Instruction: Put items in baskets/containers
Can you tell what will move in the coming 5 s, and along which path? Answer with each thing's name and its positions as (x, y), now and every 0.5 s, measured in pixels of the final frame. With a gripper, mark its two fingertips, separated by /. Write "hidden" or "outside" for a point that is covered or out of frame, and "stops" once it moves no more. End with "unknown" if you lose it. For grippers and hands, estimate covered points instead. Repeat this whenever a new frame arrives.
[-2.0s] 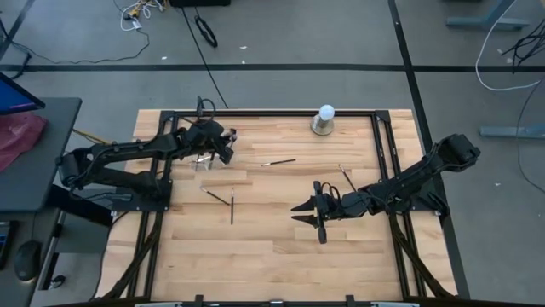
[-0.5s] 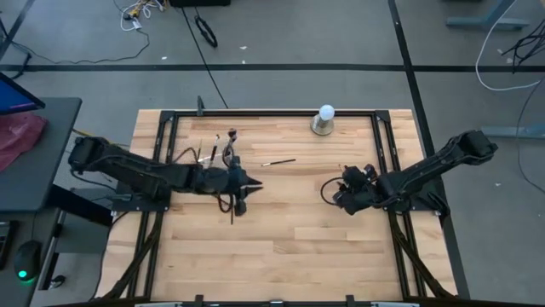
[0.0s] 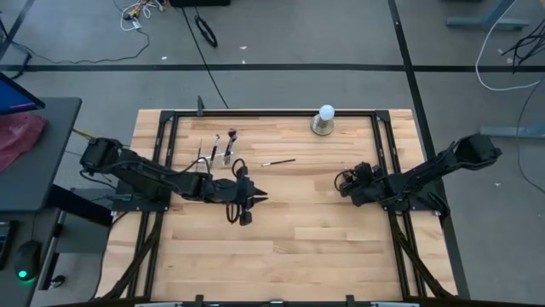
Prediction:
slim black makeup brush: (347, 178) (347, 178) (336, 185) (323, 195) (307, 219) (305, 225) (305, 224) (304, 223) (299, 218) (244, 176) (210, 152)
robot's left gripper: (267, 194)/(268, 198) (268, 194)/(269, 198) (269, 195)/(269, 199) (286, 208)/(285, 212) (296, 205)/(292, 221) (295, 219)/(292, 228) (295, 220)/(290, 233) (295, 217)/(291, 229) (292, 226)/(292, 227) (244, 154)/(244, 154) (220, 133)/(220, 134)
robot's right gripper: (343, 174)/(349, 171) (344, 173)/(345, 173) (331, 180)/(331, 180) (313, 197)/(313, 196) (296, 222)/(296, 222) (293, 227)/(293, 226) (296, 228)/(296, 227) (295, 226)/(295, 225) (294, 224)/(293, 223) (295, 208)/(296, 201) (295, 209)/(296, 202)

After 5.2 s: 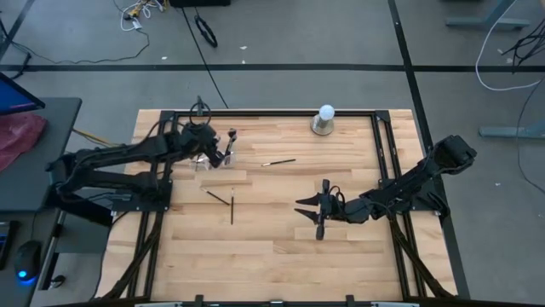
black brush with silver ferrule: (278, 162) (278, 162) (278, 162) (278, 162) (278, 162) (278, 166) (276, 183) (274, 201) (246, 206) (226, 207) (226, 207)
robot's left gripper: (218, 140)/(218, 141) (215, 140)/(219, 144) (217, 137)/(224, 146) (243, 181)/(244, 192) (238, 201)/(237, 214) (237, 201)/(237, 213) (241, 200)/(241, 212) (247, 198)/(249, 208) (225, 194)/(228, 204) (207, 187)/(212, 196) (207, 186)/(213, 195)
robot's right gripper: (295, 209)/(296, 202) (291, 199)/(292, 193) (289, 177)/(291, 170) (272, 171)/(273, 163) (279, 171)/(279, 166) (281, 169)/(281, 168) (275, 182)/(275, 182) (266, 201)/(266, 201) (248, 214)/(250, 207) (228, 208)/(233, 196) (229, 202)/(234, 191)

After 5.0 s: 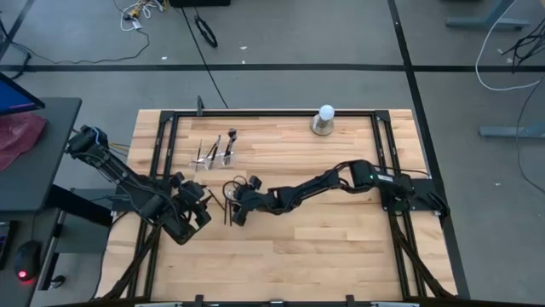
thin black makeup brush: (231, 207) (239, 203) hidden hidden hidden hidden hidden (273, 216) (261, 209) hidden hidden
robot's left gripper: (207, 186)/(213, 195) (209, 186)/(214, 195) (210, 187)/(216, 196) (210, 187)/(216, 196) (211, 187)/(217, 196) (237, 194)/(241, 204) (265, 206)/(264, 218) (268, 212)/(266, 223) (265, 213)/(265, 214) (211, 152)/(212, 152) (208, 144)/(209, 145)
robot's right gripper: (229, 202)/(234, 191) (239, 199)/(244, 189) (262, 199)/(269, 190) (268, 203)/(272, 197) (266, 200)/(266, 199) (275, 201)/(275, 201) (270, 218)/(270, 218) (270, 218)/(270, 217) (270, 215)/(270, 210) (274, 214)/(275, 201) (274, 213)/(275, 202)

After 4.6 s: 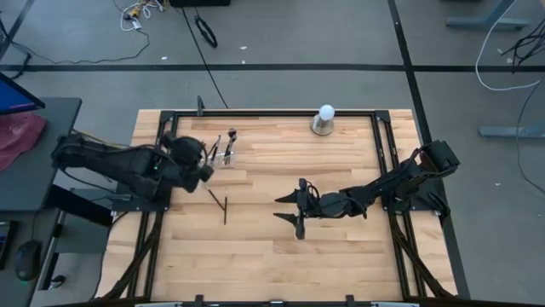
black brush with silver ferrule: (226, 207) (226, 207) (226, 207) (226, 207) (226, 207) (226, 207) (226, 207) (226, 207) (227, 207) (229, 206) (238, 214)
robot's left gripper: (205, 144)/(206, 145) (212, 145)/(213, 146) (211, 142)/(212, 143) (197, 134)/(206, 139) (220, 169)/(224, 174) (233, 212)/(236, 214) (228, 198)/(237, 201) (223, 196)/(232, 198) (224, 200)/(231, 201) (229, 205)/(231, 205) (240, 213)/(240, 214)
robot's right gripper: (274, 214)/(275, 201) (274, 213)/(275, 202) (274, 214)/(275, 202) (274, 214)/(275, 203) (278, 222)/(278, 211) (288, 227)/(286, 216) (297, 230)/(295, 219) (297, 231)/(295, 220) (297, 231)/(295, 220) (302, 234)/(299, 223) (315, 227)/(312, 215)

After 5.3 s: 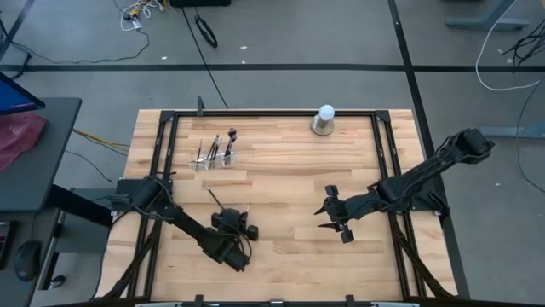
black brush with silver ferrule: (243, 219) (256, 217) (281, 227) (297, 227) (299, 226) (300, 225) (298, 226) (292, 226) (265, 214) (219, 177) (196, 154)
robot's left gripper: (246, 217)/(247, 217) (260, 212)/(261, 212) (298, 221)/(299, 222) (304, 222)/(304, 223) (304, 222)/(304, 223) (304, 221)/(305, 222) (301, 212)/(306, 222) (300, 219)/(301, 222) (271, 209)/(272, 210) (223, 166)/(224, 167) (197, 143)/(198, 143)
robot's right gripper: (318, 226)/(315, 215) (319, 222)/(317, 212) (311, 230)/(307, 220) (312, 230)/(308, 223) (309, 225)/(307, 220) (309, 223)/(308, 221) (306, 222)/(306, 221) (303, 222)/(302, 222) (311, 222)/(308, 215) stops

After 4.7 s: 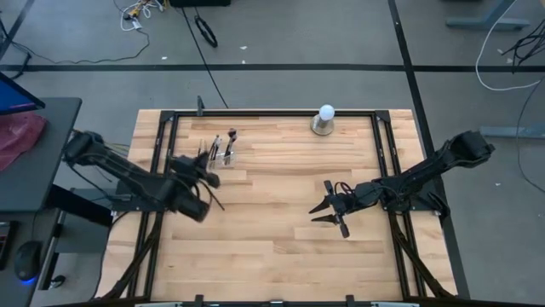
black brush with silver ferrule: (203, 159) (192, 151) (194, 152) (192, 151) (190, 149) (190, 147) (212, 156) (209, 146) (200, 143) (199, 147) (200, 152)
robot's left gripper: (209, 152)/(210, 153) (195, 145)/(196, 145) (197, 148)/(198, 149) (193, 145)/(195, 146) (195, 145)/(196, 145) (191, 141)/(193, 141) (207, 146)/(208, 147) (219, 136)/(219, 137) (205, 138)/(206, 139) (198, 134)/(204, 138) (199, 138)/(207, 143)

